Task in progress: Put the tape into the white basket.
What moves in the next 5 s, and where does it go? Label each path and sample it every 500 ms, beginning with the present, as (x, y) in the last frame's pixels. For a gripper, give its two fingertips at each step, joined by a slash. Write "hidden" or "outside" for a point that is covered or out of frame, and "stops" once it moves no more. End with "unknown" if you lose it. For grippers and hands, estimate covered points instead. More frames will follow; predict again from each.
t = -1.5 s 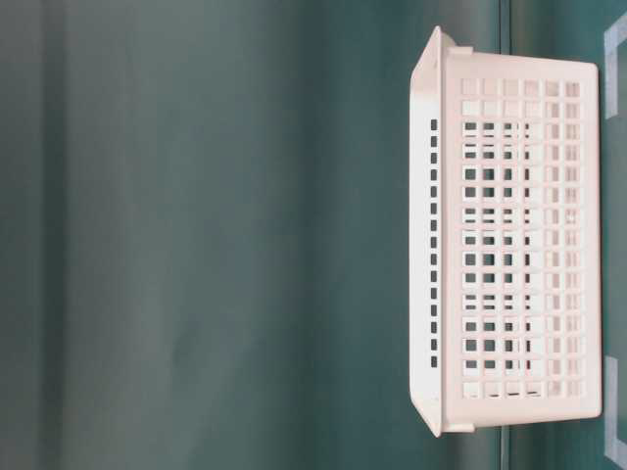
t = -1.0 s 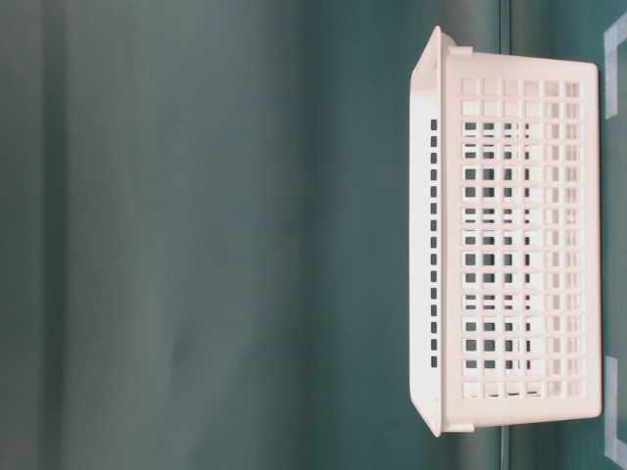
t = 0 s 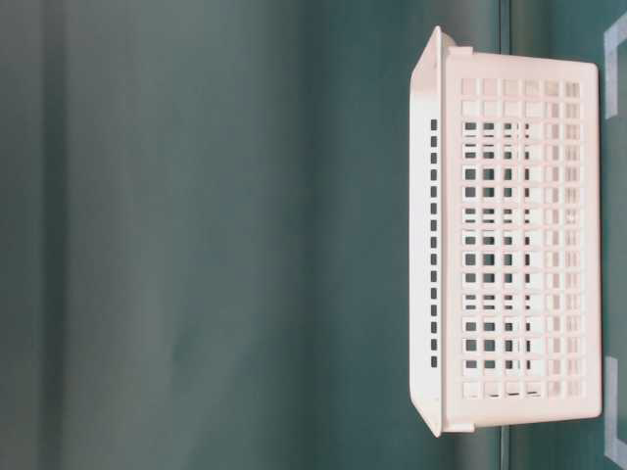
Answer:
black robot gripper: outside outside (343, 110)/(324, 139) (373, 150)/(350, 174) (425, 214)/(393, 229) (483, 258)/(437, 267) (547, 304)/(486, 307) (596, 346)/(534, 339) (618, 368)/(581, 350) outside outside

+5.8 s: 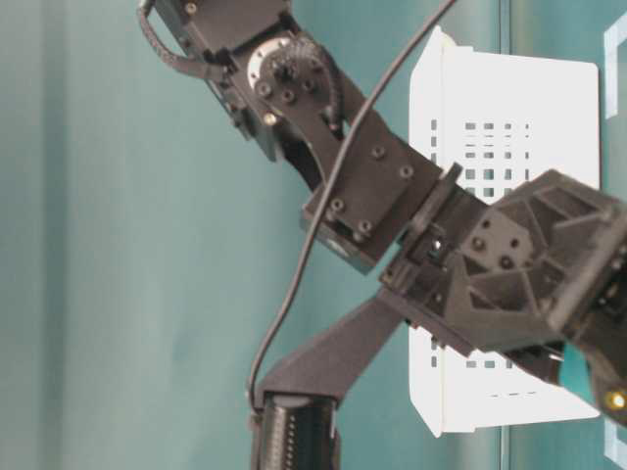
teal roll of tape: hidden hidden hidden hidden hidden hidden hidden (609, 448) (532, 411) (458, 364) (397, 301)
black robot gripper: outside outside outside outside outside outside outside (625, 468)/(598, 441) (554, 432)/(519, 402) (482, 385)/(446, 355) (413, 318)/(390, 292)

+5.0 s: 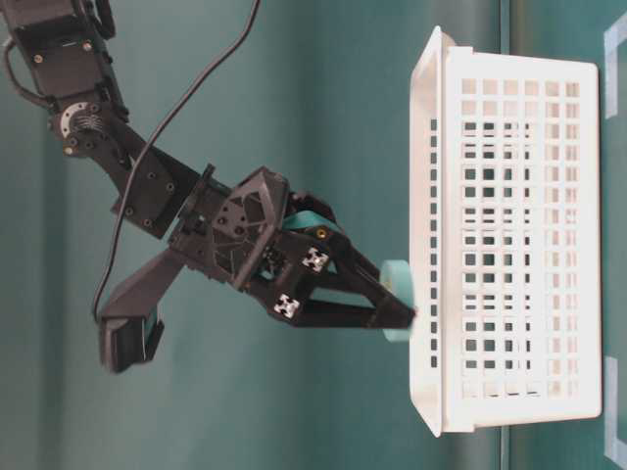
teal roll of tape: (397, 301) (384, 260) (385, 244) (533, 238) (560, 231) stops
black robot gripper: (412, 317)/(390, 292) (396, 278)/(379, 245) (397, 262)/(381, 228) (404, 257)/(385, 224) (395, 265)/(376, 231) (391, 313)/(369, 281) (375, 288)/(357, 265) (358, 262)/(345, 247) (330, 216)/(321, 217) (281, 138)/(275, 164) outside

